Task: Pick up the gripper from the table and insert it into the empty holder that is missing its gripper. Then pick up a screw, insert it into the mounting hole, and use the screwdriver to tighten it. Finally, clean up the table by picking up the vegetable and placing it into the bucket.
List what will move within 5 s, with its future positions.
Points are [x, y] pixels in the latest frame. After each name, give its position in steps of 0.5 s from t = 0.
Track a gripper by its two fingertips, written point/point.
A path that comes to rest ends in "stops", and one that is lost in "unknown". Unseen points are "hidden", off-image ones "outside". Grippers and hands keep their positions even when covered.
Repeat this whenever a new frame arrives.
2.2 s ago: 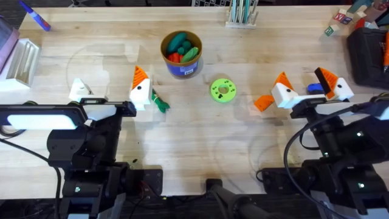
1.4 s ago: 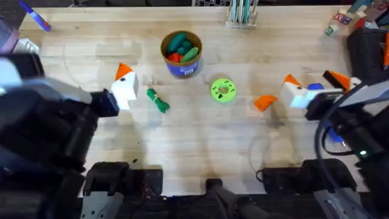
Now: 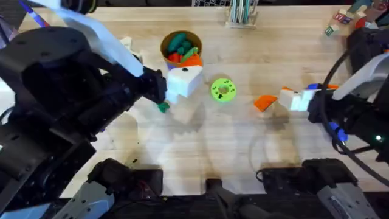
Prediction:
orange ribbed gripper finger: [265, 103] [265, 103] [265, 103] [265, 103] [265, 103] [265, 103] [265, 103] [265, 103] [265, 103] [265, 100] [265, 95]
robot's left gripper: [161, 43]/[197, 55] [177, 27]/[213, 53] [176, 66]/[205, 97] [180, 83]/[205, 110] stops
robot's right gripper: [286, 89]/[318, 87] [281, 124]/[311, 123] [281, 124]/[311, 123] [281, 124]/[311, 123] [281, 124]/[311, 123] [282, 118]/[312, 117] [280, 88]/[309, 86] [262, 101]/[288, 96] [258, 107]/[280, 93] [267, 104]/[273, 100] [273, 93]/[273, 93]

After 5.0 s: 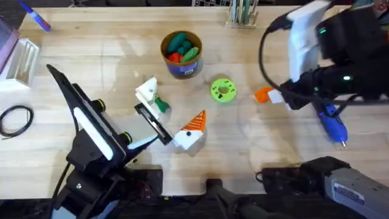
orange ribbed gripper finger: [265, 95] [237, 77] [207, 91] [193, 90] [184, 93] [180, 96] [174, 95] [170, 96] stops
robot's left gripper: [180, 83]/[205, 110] [180, 83]/[205, 110] [185, 86]/[208, 115] [189, 90]/[211, 118] [191, 94]/[213, 121] [191, 93]/[212, 120] [189, 92]/[211, 118] [189, 93]/[211, 117] [189, 93]/[211, 118] [192, 95]/[213, 122] [192, 95]/[213, 122]
robot's right gripper: [273, 93]/[273, 93] [245, 82]/[245, 82] [221, 88]/[221, 88] [206, 88]/[206, 88] [197, 91]/[197, 91] [194, 91]/[194, 91] [186, 90]/[186, 90] [178, 93]/[178, 93] [176, 89]/[178, 93] [173, 85]/[181, 97] [179, 85]/[185, 94]

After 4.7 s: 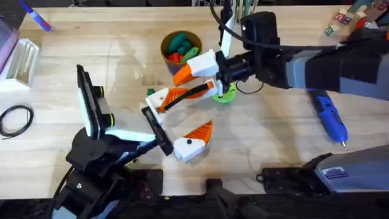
robot's right gripper: [176, 81]/[183, 93] [182, 90]/[184, 94] [183, 91]/[183, 91] [179, 90]/[179, 90] [177, 89]/[179, 91] [172, 86]/[179, 94] [178, 74]/[188, 82] [217, 76]/[237, 75] [227, 87]/[246, 79] [220, 95]/[229, 90] [220, 95]/[224, 92]

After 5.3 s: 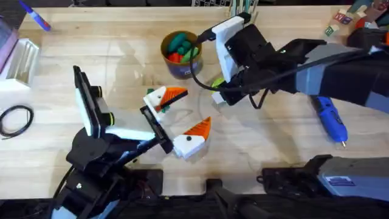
robot's right gripper: [218, 95]/[222, 93] [220, 94]/[220, 94] [221, 80]/[221, 80] [184, 64]/[184, 64] [159, 91]/[159, 91] [156, 90]/[156, 90] [158, 90]/[158, 90] stops

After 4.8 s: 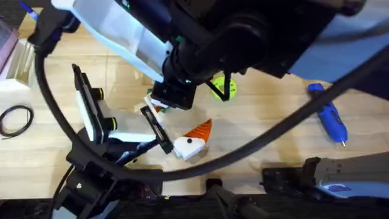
orange ribbed gripper finger: [170, 97] [170, 97] hidden hidden [171, 97] [171, 97] [171, 97] [178, 104] [180, 107] stops
small black screw: hidden hidden hidden hidden [160, 96] [160, 96] [160, 96] [165, 104] [168, 109] stops
robot's left gripper: [190, 93]/[212, 120] [191, 93]/[212, 120] [191, 93]/[212, 120] [191, 93]/[212, 120] [191, 93]/[212, 120] [191, 93]/[212, 120] [191, 93]/[212, 120] [201, 106]/[201, 106] [198, 103]/[198, 103] stops
robot's right gripper: [159, 91]/[159, 91] [160, 92]/[160, 92] [160, 94]/[160, 94] [154, 103]/[168, 69] [201, 61]/[225, 45] [241, 83]/[262, 73] [254, 135]/[266, 108] [253, 140]/[263, 109] [255, 95]/[276, 76] [307, 85]/[340, 82] [306, 100]/[334, 94]

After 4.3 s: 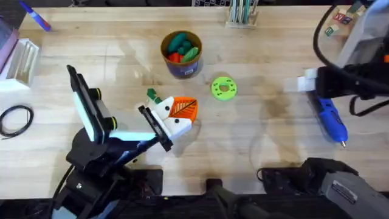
blue electric screwdriver: [328, 114] [328, 114] [328, 114] [328, 113] [327, 111] [329, 78] [281, 41] [199, 31] [168, 39] [163, 42] [161, 44]
robot's right gripper: [289, 82]/[319, 78] [310, 94]/[342, 89] [305, 103]/[332, 97] [316, 99]/[326, 97] [323, 95]/[323, 95] [332, 60]/[332, 60] outside outside [158, 4]/[158, 4] [150, 20]/[150, 20] [151, 25]/[151, 25]

